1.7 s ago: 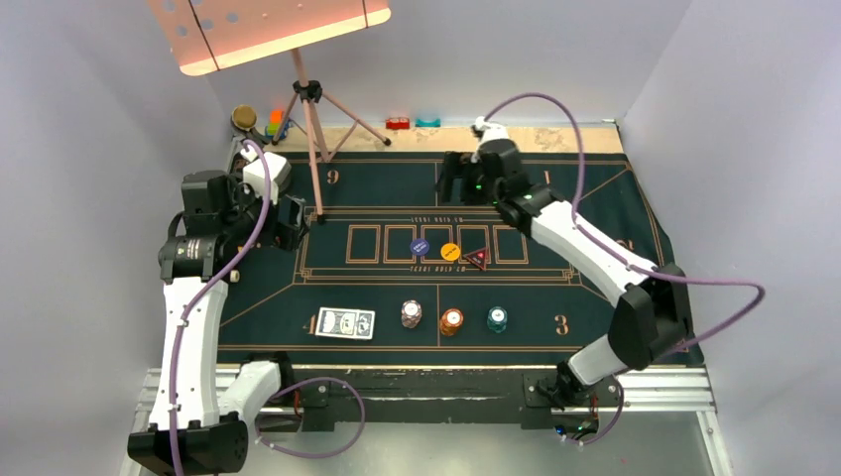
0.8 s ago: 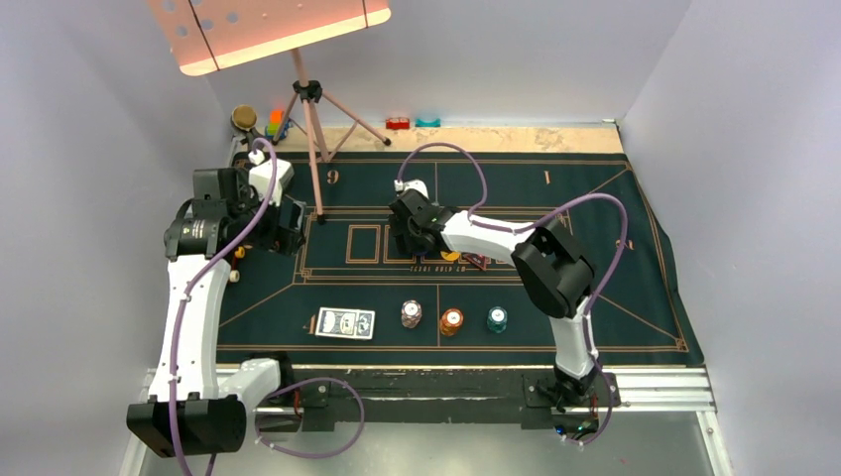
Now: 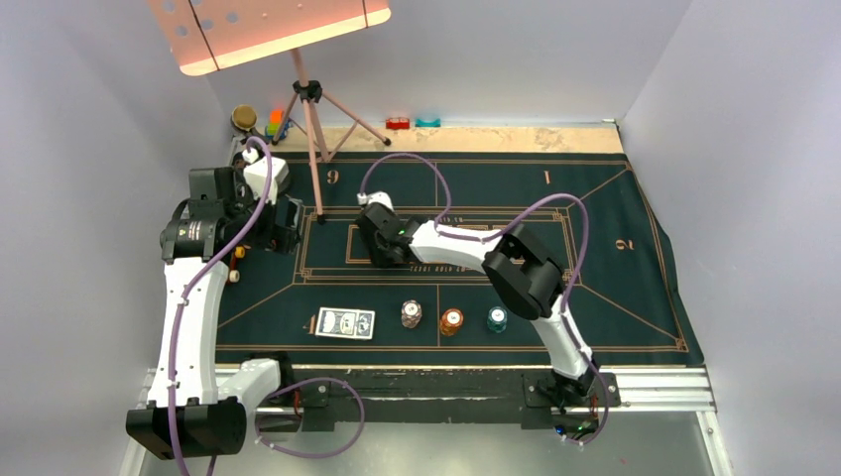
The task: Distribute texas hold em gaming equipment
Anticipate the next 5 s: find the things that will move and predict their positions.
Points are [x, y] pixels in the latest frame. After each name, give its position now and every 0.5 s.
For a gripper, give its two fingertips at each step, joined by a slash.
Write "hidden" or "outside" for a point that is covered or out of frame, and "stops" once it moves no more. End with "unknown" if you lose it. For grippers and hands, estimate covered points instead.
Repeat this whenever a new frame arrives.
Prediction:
red and black triangular marker: hidden hidden hidden hidden hidden [476, 258] [476, 258] [476, 258] [488, 272] [503, 289] [503, 289]
left gripper: [276, 250]/[296, 242] [275, 251]/[294, 243] [274, 252]/[294, 244] [273, 252]/[293, 245] [272, 253]/[292, 245] [272, 255]/[292, 247] [275, 267]/[295, 259] [282, 286]/[301, 275] stops
right gripper: [377, 264]/[398, 263] [335, 268]/[360, 267] [383, 268]/[409, 268] [429, 268]/[457, 268] [438, 258]/[460, 256] [441, 231]/[462, 231] [453, 220]/[479, 220] [445, 247]/[473, 248] [466, 264]/[493, 268] [489, 273]/[515, 279] [436, 281]/[464, 280]

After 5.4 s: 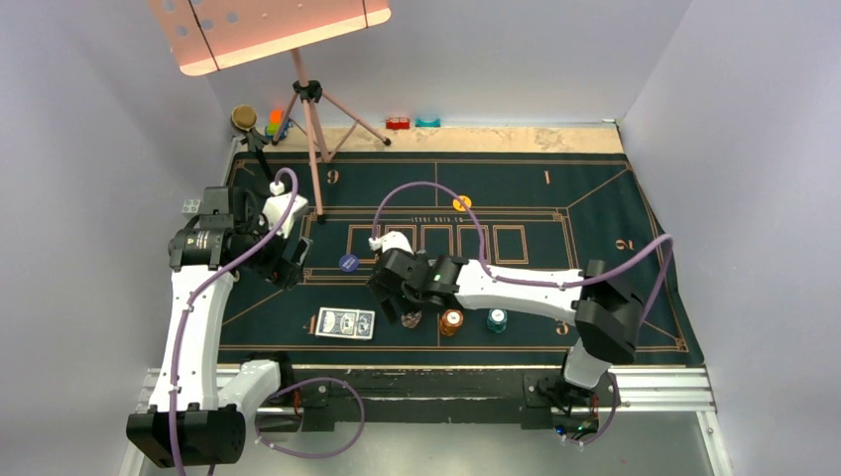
small stack of pinkish white chips: [411, 309] hidden hidden hidden hidden hidden hidden hidden hidden [371, 264] [371, 264]
right gripper: [392, 321]/[419, 309] [399, 324]/[422, 314] [403, 325]/[424, 316] [403, 321]/[423, 313] [391, 303]/[410, 296] [369, 275]/[387, 268] [360, 274]/[384, 266] [371, 293]/[398, 283] [387, 315]/[415, 304] [396, 329]/[425, 318] [401, 328]/[426, 318]

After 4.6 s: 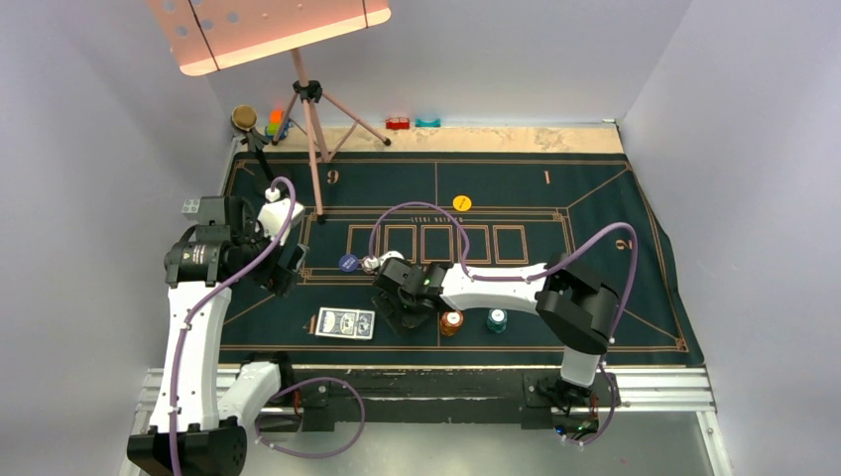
right gripper: [398, 330]/[426, 320] [402, 328]/[426, 318] [406, 326]/[426, 316] [406, 325]/[426, 316] [406, 325]/[426, 316] [406, 325]/[426, 316] [412, 293]/[432, 287] [447, 239]/[467, 237] [470, 215]/[496, 215] [429, 251]/[459, 246] [398, 314]/[426, 303]

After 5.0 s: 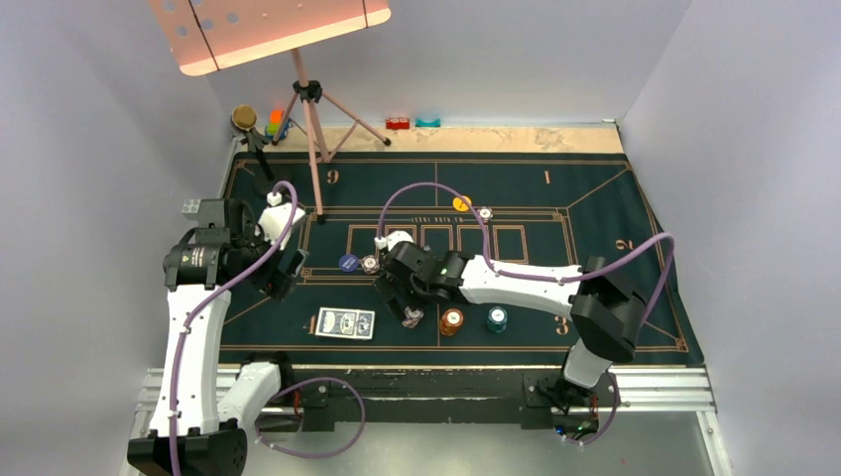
small stack of pinkish white chips: [413, 314] hidden hidden hidden hidden [524, 276] hidden hidden hidden hidden hidden
right gripper: [398, 320]/[427, 308] [399, 329]/[427, 318] [405, 327]/[426, 317] [406, 318]/[426, 310] [472, 278]/[492, 278] [507, 271]/[527, 275] [490, 272]/[515, 275] [452, 292]/[481, 291] [438, 327]/[465, 321] stops

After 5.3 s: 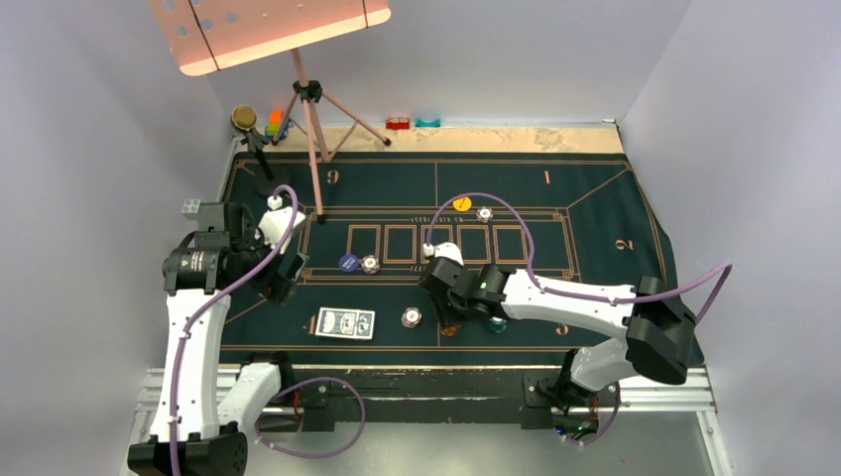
small stack of orange chips: [451, 321] [451, 321] [451, 321] [451, 321] [451, 321] [451, 321] [451, 321] [451, 321] [451, 321] [455, 276] [455, 232]
right gripper: [442, 325]/[461, 320] [404, 268]/[424, 264] [367, 248]/[387, 243] [357, 246]/[384, 240] [382, 275]/[411, 266] [416, 310]/[444, 300] [429, 321]/[458, 313] [437, 328]/[463, 321] [440, 329]/[462, 322] [445, 280]/[465, 276] [445, 234]/[465, 232]

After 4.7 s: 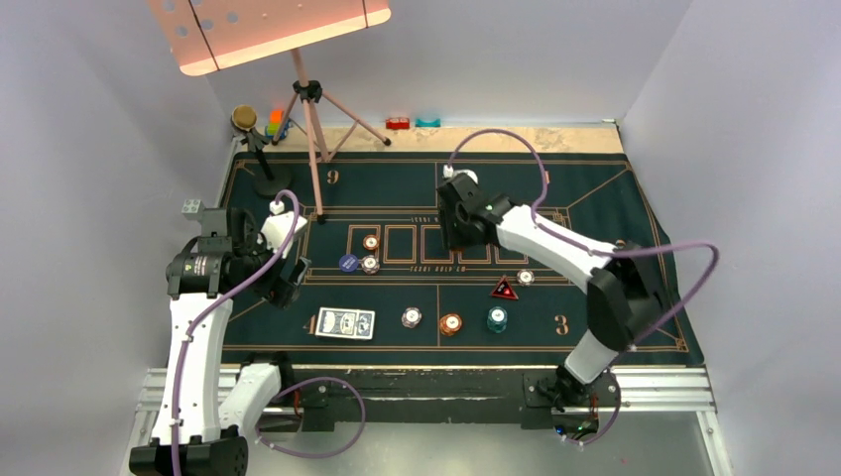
small stack of orange chips: [457, 246] [452, 220] [446, 218] stops
small stack of orange chips: [451, 323] [451, 323] [451, 323] [451, 323] [451, 323] [451, 323] hidden hidden [528, 300] stops
right gripper: [448, 249]/[468, 246] [442, 221]/[463, 220] [431, 220]/[461, 218] [428, 292]/[458, 286] [430, 328]/[461, 321] [437, 331]/[462, 323] [440, 322]/[461, 317] [492, 280]/[512, 283] [516, 295]/[536, 302] [512, 293]/[542, 306] [479, 297]/[509, 303]

